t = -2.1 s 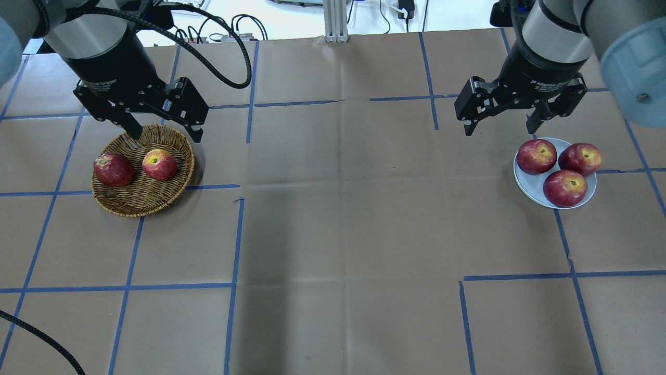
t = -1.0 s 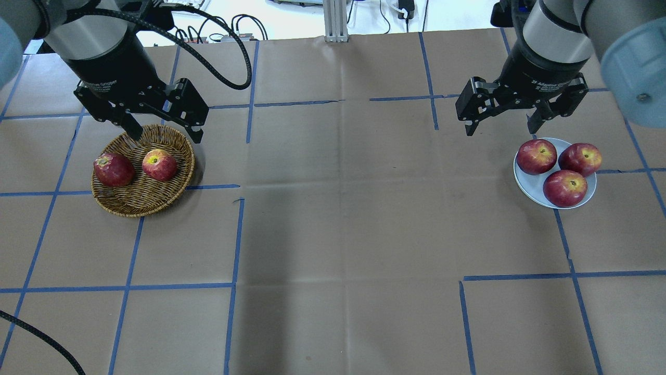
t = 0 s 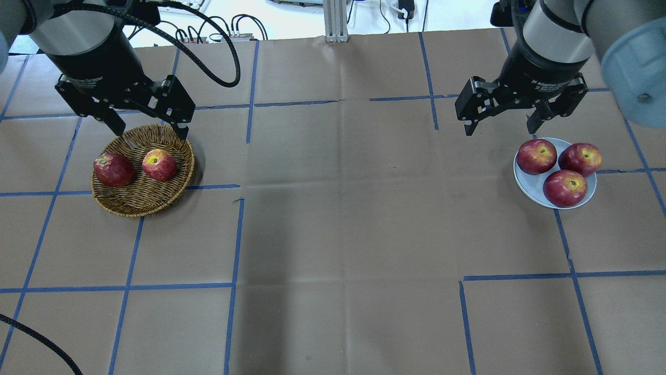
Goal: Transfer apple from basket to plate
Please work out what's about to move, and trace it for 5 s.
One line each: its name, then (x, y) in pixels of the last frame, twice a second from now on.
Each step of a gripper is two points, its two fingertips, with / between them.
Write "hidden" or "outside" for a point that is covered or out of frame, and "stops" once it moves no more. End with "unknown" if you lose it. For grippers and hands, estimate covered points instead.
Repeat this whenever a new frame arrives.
red-yellow apple: (159, 165) (159, 165) (159, 165) (159, 165) (159, 165) (159, 165) (159, 165) (158, 165) (155, 165) (170, 159) (202, 147)
robot's left gripper: (126, 129)/(183, 133) (120, 113)/(168, 124) (100, 117)/(140, 129) (109, 133)/(144, 144) (119, 142)/(152, 152) (127, 147)/(158, 157) (133, 151)/(163, 161) (139, 157)/(169, 167) (148, 160)/(168, 167) (149, 156)/(167, 162) (181, 142)/(201, 146)

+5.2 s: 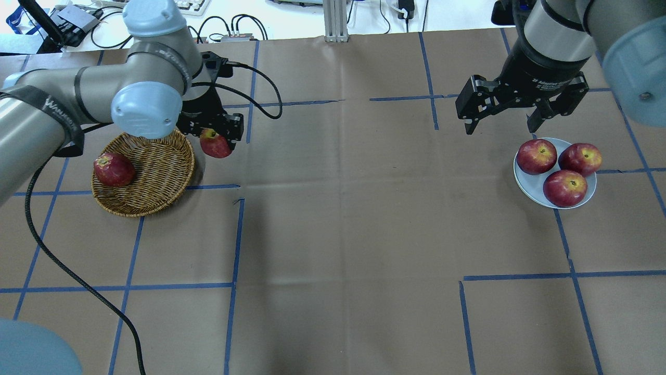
red-yellow apple: (215, 142) (276, 153) (301, 161) (323, 168) (344, 175) (349, 178) stops
robot's left gripper: (209, 141)/(230, 144) (286, 156)/(307, 156) (326, 167)/(346, 167) (334, 173)/(354, 173) (334, 174)/(354, 174) (330, 173)/(358, 173) (321, 159)/(358, 159) (285, 134)/(329, 133) (216, 109)/(266, 115) (150, 120)/(204, 128) (145, 123)/(200, 132)
robot's right gripper: (470, 129)/(527, 128) (470, 129)/(527, 128) (470, 129)/(527, 128) (470, 129)/(527, 128) (470, 129)/(528, 128) (471, 129)/(528, 128) (471, 129)/(528, 128) (470, 129)/(528, 128) (470, 130)/(527, 129) (459, 122)/(516, 123) (390, 124)/(438, 127)

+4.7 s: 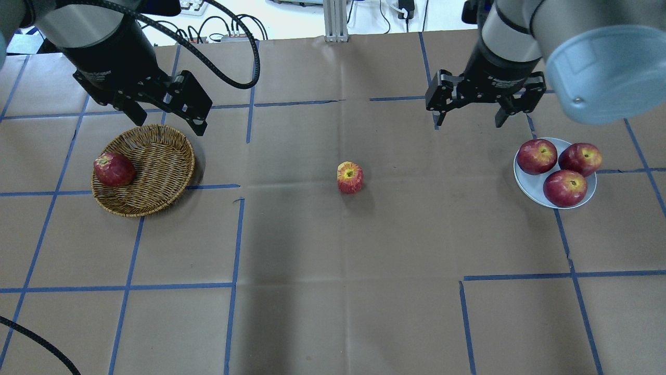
red-yellow apple: (350, 178) (350, 178) (350, 178) (350, 178) (350, 178) (348, 179) (363, 172) (420, 146) (490, 131) (570, 140) (587, 149)
robot's right gripper: (441, 120)/(495, 122) (373, 128)/(420, 131) (340, 140)/(382, 144) (333, 158)/(371, 160) (334, 171)/(370, 173) (334, 175)/(369, 177) (342, 170)/(363, 172) (371, 143)/(394, 144) (475, 129)/(500, 127) (555, 141)/(580, 137) (567, 150)/(589, 147)

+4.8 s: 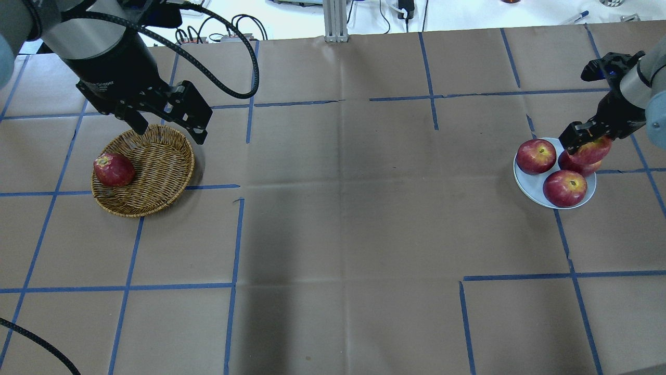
red-yellow apple: (590, 148) (582, 152) (578, 153) (574, 154) stops
robot's right gripper: (570, 149)/(593, 145) (563, 152)/(585, 148) (558, 152)/(581, 148) (553, 149)/(591, 142) (556, 117)/(596, 109) (548, 104)/(594, 98) stops

